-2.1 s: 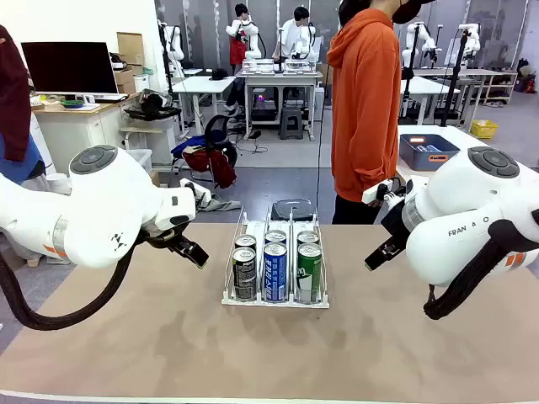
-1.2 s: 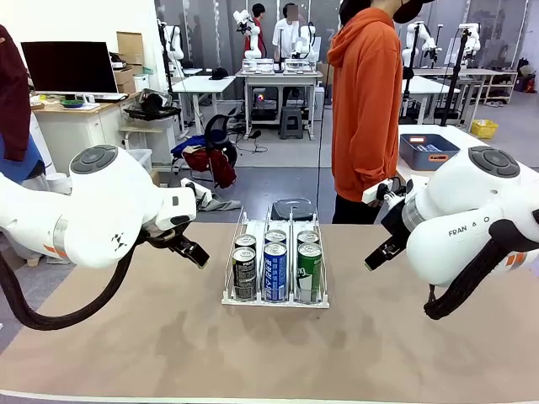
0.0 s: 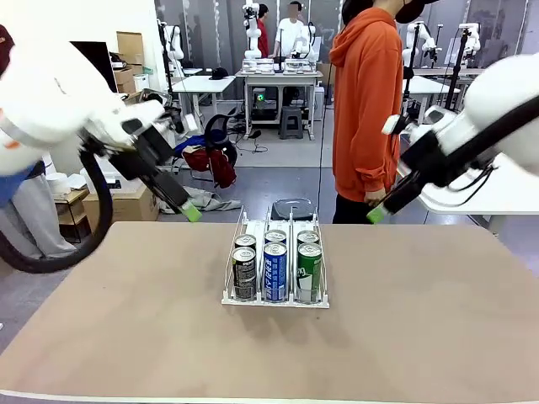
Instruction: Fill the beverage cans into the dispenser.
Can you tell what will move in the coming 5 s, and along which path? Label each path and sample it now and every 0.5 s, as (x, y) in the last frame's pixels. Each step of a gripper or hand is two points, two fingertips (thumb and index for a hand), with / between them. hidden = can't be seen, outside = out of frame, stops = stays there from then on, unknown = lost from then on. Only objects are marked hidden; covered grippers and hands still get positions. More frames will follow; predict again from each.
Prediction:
robot's left gripper: (196, 220)/(183, 212) (164, 178)/(157, 172) (162, 173)/(155, 166) (161, 174)/(154, 167) (163, 144)/(157, 137) (156, 108)/(148, 98) (158, 101)/(150, 90) (159, 101)/(150, 91) (159, 95)/(151, 85) (156, 77)/(147, 66) (158, 70)/(148, 58)
robot's right gripper: (383, 205)/(371, 219) (415, 159)/(409, 164) (420, 156)/(412, 161) (420, 156)/(413, 161) (428, 130)/(423, 132) (447, 87)/(439, 89) (450, 82)/(441, 85) (450, 82)/(441, 85) (455, 75)/(445, 78) (468, 58)/(456, 60) (471, 55)/(459, 57)

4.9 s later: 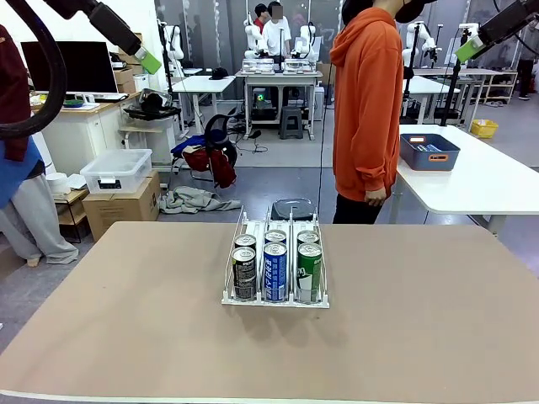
blue plastic bin: (430, 152) (430, 152) (430, 152) (430, 152) (430, 152) (430, 152) (429, 136) (426, 123) (416, 127) (395, 133) (327, 145)
hand on the left: (384, 200)/(377, 205) (384, 200)/(377, 205) (384, 200)/(377, 205) (398, 182)/(393, 189) (413, 164)/(409, 173) (427, 146)/(425, 157) (434, 134)/(431, 144) (435, 125)/(430, 134) (410, 128)/(404, 138) (371, 130)/(366, 142) (284, 131)/(282, 146)
hand on the right: outside outside outside outside outside outside outside (407, 107)/(416, 109) (414, 112)/(422, 112) (411, 119)/(420, 116) (363, 130)/(375, 134)

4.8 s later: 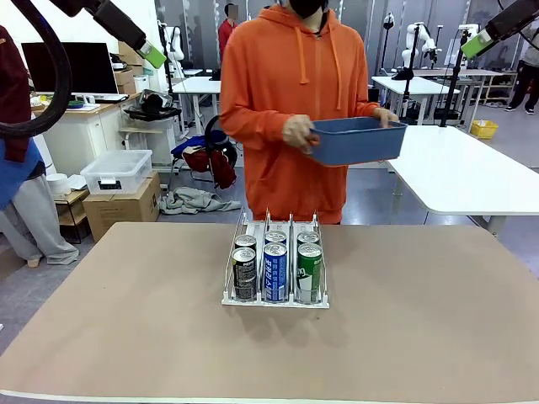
green beverage can: hidden hidden hidden (275, 154) (279, 155) (290, 141) (307, 108) (324, 75) (351, 40) (388, 81) (393, 85)
blue plastic bin: (355, 141) (285, 152) (282, 156) (281, 158) (284, 159) (286, 158) (286, 158) (286, 157) (267, 154) (255, 154) (262, 156)
hand on the left: (314, 127)/(317, 143) (238, 137)/(231, 151) (234, 143)/(228, 156) (232, 147)/(228, 160) (236, 147)/(231, 159) (240, 146)/(234, 157) (241, 146)/(234, 156) (243, 146)/(235, 156) (223, 141)/(214, 150) (211, 145)/(202, 154) (217, 146)/(209, 156)
hand on the right: (384, 126)/(398, 125) (331, 136)/(341, 149) (327, 140)/(337, 149) (326, 143)/(337, 150) (311, 140)/(321, 150) (293, 124)/(296, 137) (306, 101)/(305, 111) (320, 78)/(314, 84) (345, 44)/(345, 40) (369, 80)/(383, 93) (373, 83)/(387, 98)

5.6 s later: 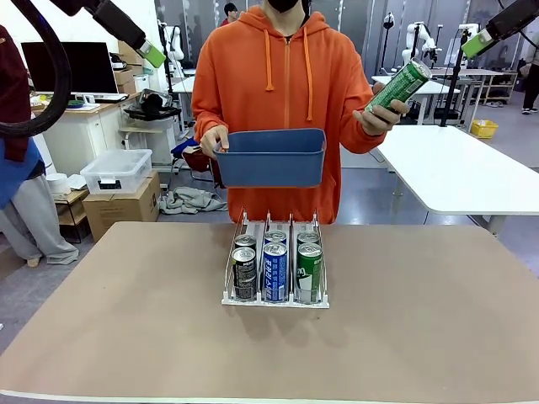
hand on the right: (377, 86)/(392, 103) (380, 87)/(394, 104) (382, 88)/(397, 105) (382, 87)/(397, 104) (382, 86)/(397, 103) (385, 86)/(399, 103) (386, 87)/(400, 105) (385, 88)/(399, 105) (384, 87)/(399, 105) (372, 95)/(386, 114) (353, 108)/(363, 129)
robot's right gripper: (475, 52)/(465, 53) (474, 54)/(464, 55) (452, 72)/(441, 73) (428, 75)/(417, 77) (418, 83)/(406, 85) (418, 84)/(406, 86) (414, 88)/(405, 90) stops

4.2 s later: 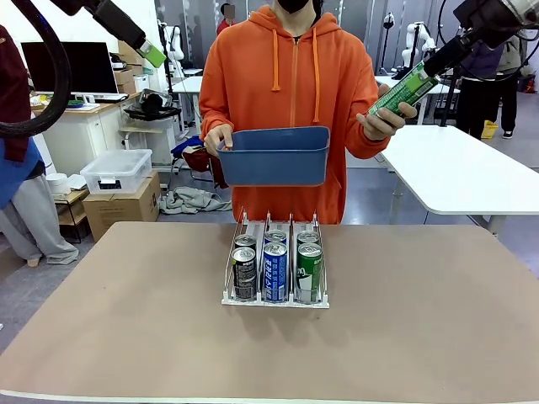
green beverage can: (403, 94) (403, 95) (403, 96) (403, 97) (408, 102) (413, 107) (414, 121) (402, 171) (398, 199) (396, 204) (374, 226)
blue plastic bin: (274, 156) (273, 155) (273, 155) (273, 154) (280, 152) (288, 150) (294, 148) stops
hand on the left: (229, 146)/(220, 157) (228, 147)/(219, 157) (227, 147)/(219, 158) (227, 147)/(218, 158) (234, 143)/(227, 155) (242, 139)/(235, 152) (249, 135)/(242, 149) (250, 133)/(243, 147) stops
hand on the right: (383, 87)/(399, 105) (364, 100)/(376, 120) (346, 114)/(354, 134) (327, 127)/(331, 149) (331, 127)/(337, 149) (335, 127)/(343, 149) (338, 127)/(348, 149) stops
robot's right gripper: (415, 86)/(408, 88) (415, 87)/(408, 88) (414, 87)/(408, 88) (414, 87)/(408, 88) (414, 87)/(408, 88) (414, 89)/(408, 89) (432, 105)/(419, 106) (423, 162)/(406, 168) (411, 185)/(395, 194) (414, 183)/(398, 192) (385, 213)/(367, 222)

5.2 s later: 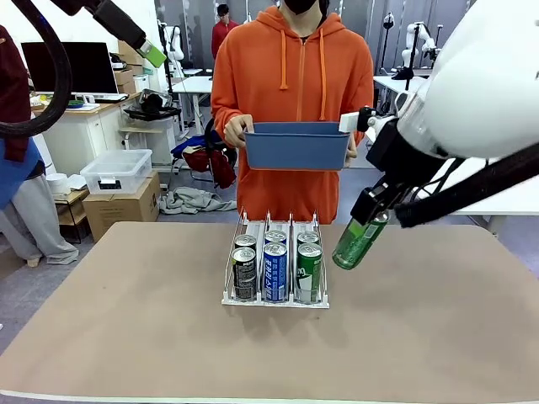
green beverage can: (360, 237) (347, 247) (342, 261) (336, 274) (325, 272) (328, 256) (323, 256) (315, 261) (308, 266) stops
green beverage can: (309, 273) (309, 273) (309, 273) (309, 273) (308, 271) (303, 266) (300, 266) (299, 266) (300, 264) (303, 261) (306, 258)
green beverage can: (307, 258) (307, 258) (307, 258) (307, 258) (307, 257) (307, 253) (306, 252) (305, 252) (304, 251) (304, 247) (305, 244)
robot's right gripper: (373, 222)/(354, 233) (359, 232)/(340, 245) (359, 236)/(341, 250) (347, 259)/(329, 272) (335, 260)/(318, 272) (336, 243)/(319, 255) (334, 237)/(317, 248) (317, 246)/(301, 259) (307, 252)/(290, 264) (319, 246)/(302, 257) (317, 251)/(301, 261)

